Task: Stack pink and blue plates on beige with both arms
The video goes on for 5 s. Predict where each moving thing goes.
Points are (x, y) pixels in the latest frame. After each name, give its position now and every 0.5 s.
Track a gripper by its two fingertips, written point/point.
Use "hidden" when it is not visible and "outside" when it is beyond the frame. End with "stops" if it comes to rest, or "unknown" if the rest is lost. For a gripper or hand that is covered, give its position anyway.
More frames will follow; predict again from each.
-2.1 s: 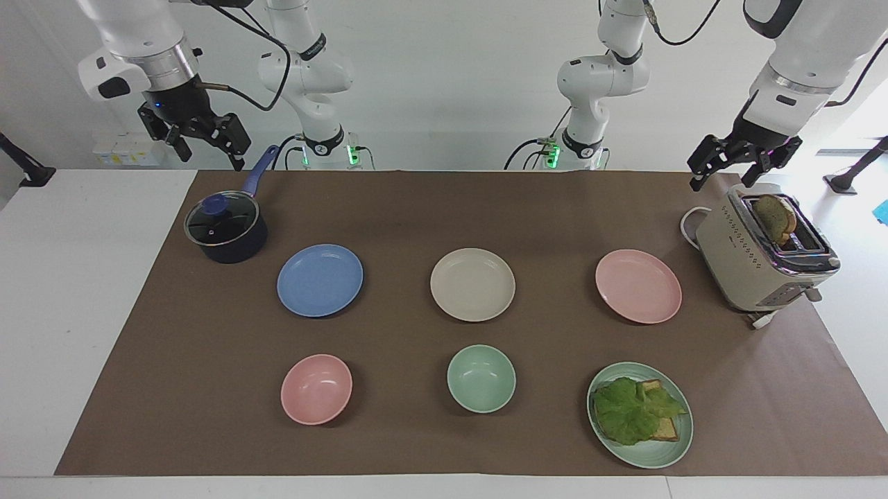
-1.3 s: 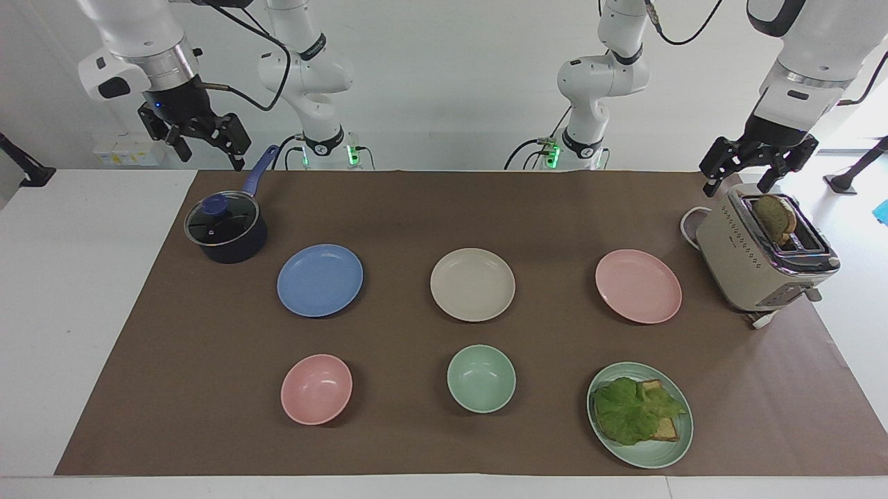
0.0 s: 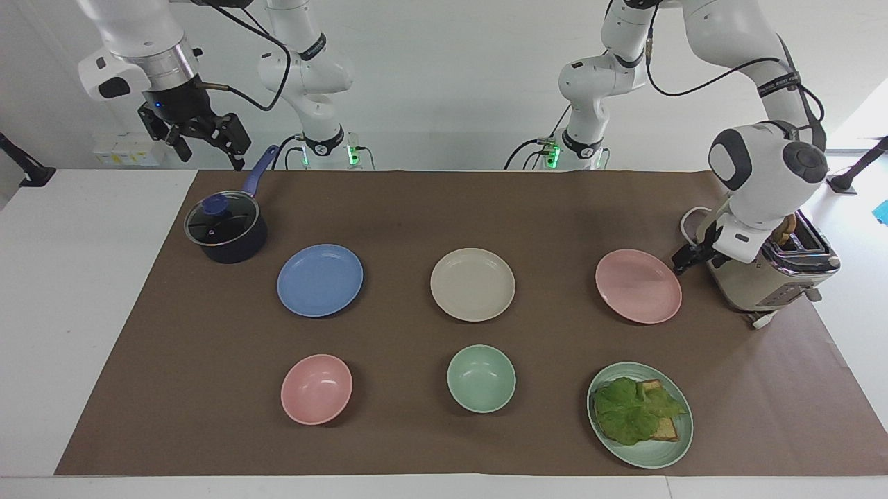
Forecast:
pink plate: (638, 286) (638, 286) (638, 284) (633, 270) (590, 259) (534, 255) (467, 262) (472, 278) stops
robot's left gripper: (681, 272)/(716, 265) (656, 285)/(686, 274) (661, 276)/(668, 273) (670, 250)/(672, 249) (616, 241)/(618, 241) (542, 239)/(543, 239) (500, 248)/(502, 248) (506, 264)/(508, 263) (503, 266)/(515, 262) (515, 271)/(543, 263) (619, 244)/(656, 240)

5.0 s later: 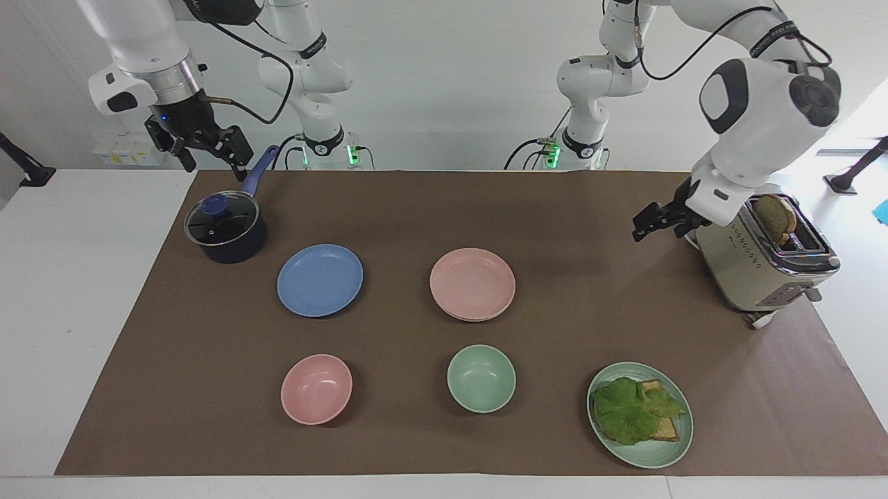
blue plate: (319, 280) (319, 280) (319, 280) (319, 280) (319, 280) (320, 280) (322, 280) (340, 270) (396, 255) (442, 263) (468, 273)
robot's left gripper: (629, 241)/(667, 237) (690, 207)/(738, 207) (698, 173)/(750, 174) stops
robot's right gripper: (193, 167)/(240, 176) (214, 204)/(259, 210) (239, 249)/(278, 254) (251, 263)/(286, 266) (261, 273)/(290, 276) (278, 276)/(287, 276) (281, 274)/(283, 274) (313, 256)/(314, 256) (381, 250)/(383, 250) (410, 264)/(411, 264) (425, 267)/(427, 267)

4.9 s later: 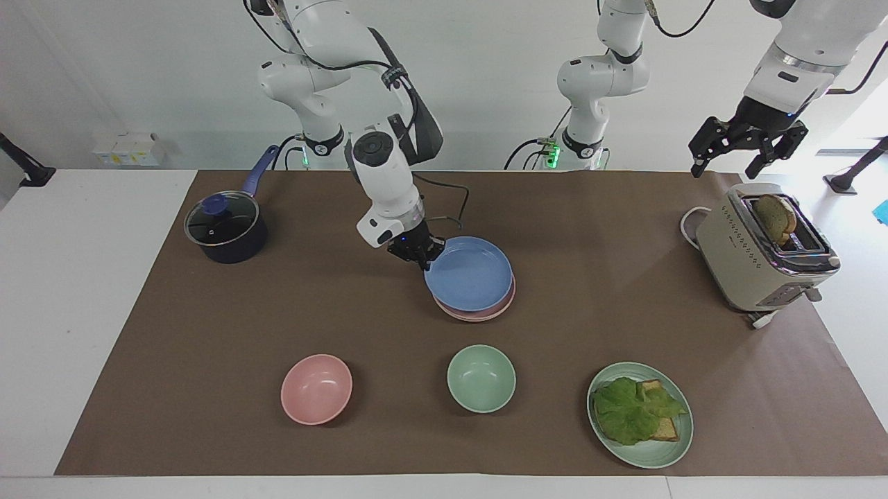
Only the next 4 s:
robot's right gripper: (424, 268)/(426, 268) (427, 268)/(429, 268) (423, 269)/(432, 269) (403, 269)/(439, 267) (328, 253)/(368, 258) (245, 214)/(286, 222) (197, 173)/(242, 182) (199, 171)/(246, 180) (203, 168)/(250, 177)

